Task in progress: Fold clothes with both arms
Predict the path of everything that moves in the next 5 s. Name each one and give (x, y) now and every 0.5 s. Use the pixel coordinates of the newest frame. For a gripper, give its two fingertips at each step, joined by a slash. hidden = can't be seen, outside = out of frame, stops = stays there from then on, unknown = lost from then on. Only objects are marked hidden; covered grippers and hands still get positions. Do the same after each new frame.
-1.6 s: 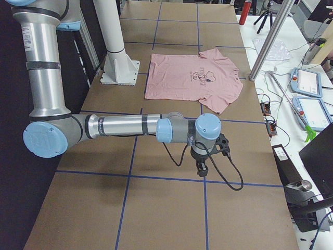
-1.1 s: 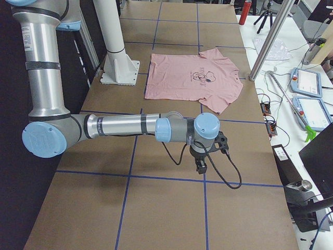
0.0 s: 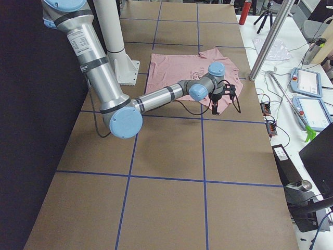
robot's left gripper: outside outside outside outside outside outside outside outside outside (201, 16)/(199, 19) (209, 37)/(209, 41)
robot's right gripper: (214, 103)/(214, 114) (225, 103)/(223, 111) (223, 107)/(221, 114) (220, 109)/(218, 116) (219, 112)/(219, 113) (221, 102)/(220, 102) (222, 89)/(222, 90) (222, 87)/(222, 88) (222, 82)/(220, 87) (213, 75)/(211, 85) (203, 76)/(201, 87)

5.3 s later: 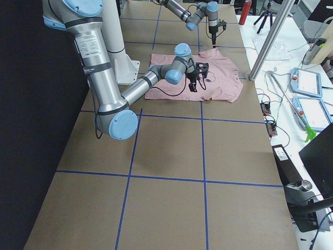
robot's left gripper: (214, 45)/(213, 49) (215, 47)/(215, 50) (216, 48)/(216, 51) (216, 49)/(216, 51) (216, 50)/(216, 50) (218, 53)/(218, 53) (223, 59)/(223, 59) (215, 54)/(215, 57) (199, 45)/(199, 47) (196, 44)/(196, 46) (196, 44)/(196, 46)
robot's right gripper: (199, 80)/(196, 91) (198, 83)/(195, 95) (199, 83)/(196, 95) (200, 83)/(197, 94) (201, 80)/(198, 92) (201, 80)/(198, 91) (201, 80)/(198, 91) (196, 77)/(193, 88) (178, 73)/(173, 82) (161, 85)/(154, 92) (153, 92)/(146, 99)

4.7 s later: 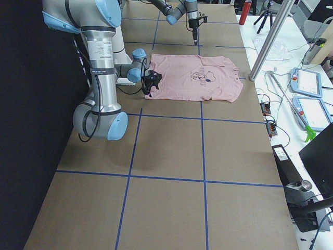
robot's left gripper: (196, 44)/(196, 46) (196, 44)/(196, 46) (196, 44)/(196, 47) (196, 44)/(196, 47) (193, 44)/(193, 46) (168, 47)/(170, 49) (152, 52)/(155, 56) (148, 54)/(151, 58) (149, 56)/(150, 58) (150, 56)/(150, 56) (146, 50)/(146, 50)
robot's right gripper: (158, 89)/(151, 96) (151, 92)/(145, 99) (150, 95)/(144, 100) (148, 97)/(145, 100) (147, 96)/(147, 97) (147, 92)/(147, 92) (147, 92)/(147, 92) (147, 92)/(147, 92) (147, 92)/(147, 92) (147, 92)/(147, 92) (140, 87)/(140, 87)

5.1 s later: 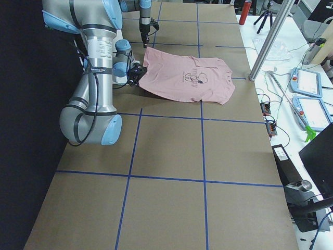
pink t-shirt: (187, 77) (186, 78) (192, 79) (196, 79) (199, 80) (201, 80) stops
robot's left gripper: (145, 48)/(145, 49) (148, 42)/(148, 42) (178, 48)/(178, 48) (201, 49)/(201, 49) (209, 51)/(209, 51) (213, 54)/(213, 54) (214, 54)/(215, 54) (214, 51)/(215, 52) (213, 50)/(215, 51) (215, 48)/(217, 49) (216, 46)/(217, 47)
robot's right gripper: (138, 86)/(138, 86) (147, 83)/(147, 83) (180, 83)/(180, 84) (206, 92)/(206, 92) (217, 94)/(217, 95) (220, 98)/(220, 98) (221, 96)/(219, 99) (210, 90)/(206, 97) (190, 92)/(184, 100) (185, 96)/(180, 102) (183, 97)/(178, 102)

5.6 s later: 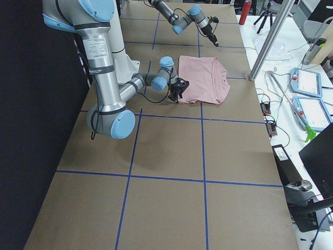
pink t-shirt: (202, 80) (202, 80) (190, 83) (170, 88) (166, 89) (162, 90) (159, 90) (159, 90) (159, 89) (161, 88) (163, 87)
robot's left gripper: (215, 46)/(217, 47) (215, 46)/(217, 47) (215, 46)/(217, 47) (207, 43)/(209, 43) (199, 43)/(201, 43) (178, 51)/(180, 52) (166, 58)/(169, 60) (165, 61)/(167, 64) (165, 62)/(167, 64) (166, 63)/(166, 63) (174, 57)/(174, 58)
robot's right gripper: (181, 98)/(178, 103) (178, 102)/(178, 102) (169, 94)/(169, 94) (133, 87)/(132, 87) (126, 85)/(122, 90) (158, 80)/(150, 90) (173, 83)/(166, 93) stops

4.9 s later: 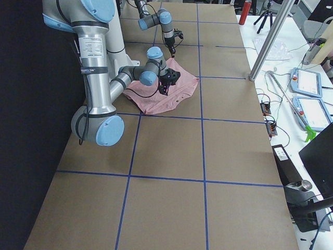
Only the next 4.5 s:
pink t-shirt: (162, 87) (173, 82) (184, 76) (192, 72) stops
robot's left gripper: (173, 58)/(173, 58) (190, 53)/(190, 53) (216, 55)/(216, 55) (219, 51)/(221, 52) (212, 47)/(214, 48) (212, 47)/(213, 48) (212, 47)/(213, 48) (212, 47)/(213, 48) (195, 51)/(197, 51) (169, 54)/(171, 55)
robot's right gripper: (174, 85)/(167, 95) (175, 83)/(168, 93) (177, 75)/(171, 86) (179, 70)/(173, 81) (172, 73)/(167, 82) (168, 78)/(162, 85) (165, 79)/(162, 83) (163, 80)/(163, 81) (163, 77)/(162, 78) (163, 77)/(162, 77)

